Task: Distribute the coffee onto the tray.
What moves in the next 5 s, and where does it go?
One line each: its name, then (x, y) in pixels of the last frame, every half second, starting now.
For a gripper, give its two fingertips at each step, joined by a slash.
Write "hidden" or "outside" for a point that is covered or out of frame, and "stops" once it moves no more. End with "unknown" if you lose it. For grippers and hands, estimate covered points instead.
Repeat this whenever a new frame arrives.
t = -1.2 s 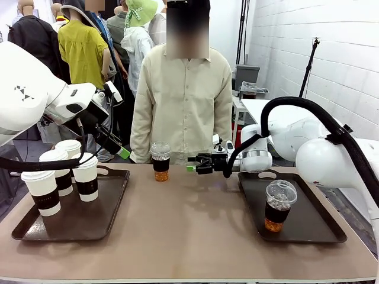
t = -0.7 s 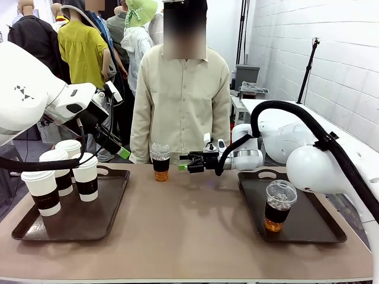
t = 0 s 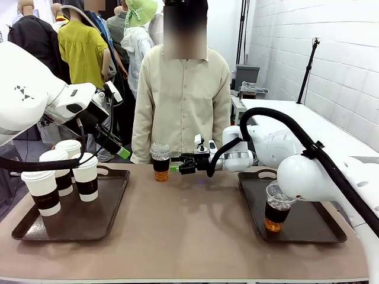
clear iced coffee cup with black sleeve: (160, 161) (160, 161) (160, 161) (159, 160) (158, 160) (157, 160) (158, 159) (166, 147) (182, 137) (204, 139) (218, 143)
robot's right gripper: (171, 161)/(170, 169) (169, 159)/(167, 167) (165, 160)/(163, 168) (162, 159)/(161, 168) (159, 159)/(157, 167) (157, 159)/(155, 166) (156, 160)/(154, 165) (159, 153)/(158, 158) (181, 137)/(180, 141) (205, 137)/(206, 141) (215, 143)/(217, 148)

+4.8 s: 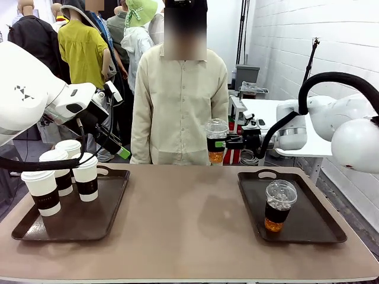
clear iced coffee cup with black sleeve: (217, 140) (218, 144) (230, 147) (245, 150) (255, 156) (260, 164) (262, 171) stops
robot's right gripper: (214, 141)/(216, 145) (216, 145)/(217, 149) (225, 147)/(227, 151) (241, 149)/(243, 153) (253, 156)/(255, 161) (259, 163)/(261, 169) (259, 171)/(262, 177) (259, 173)/(261, 179) (260, 172)/(263, 180) (264, 173)/(268, 181) (276, 174)/(279, 182)

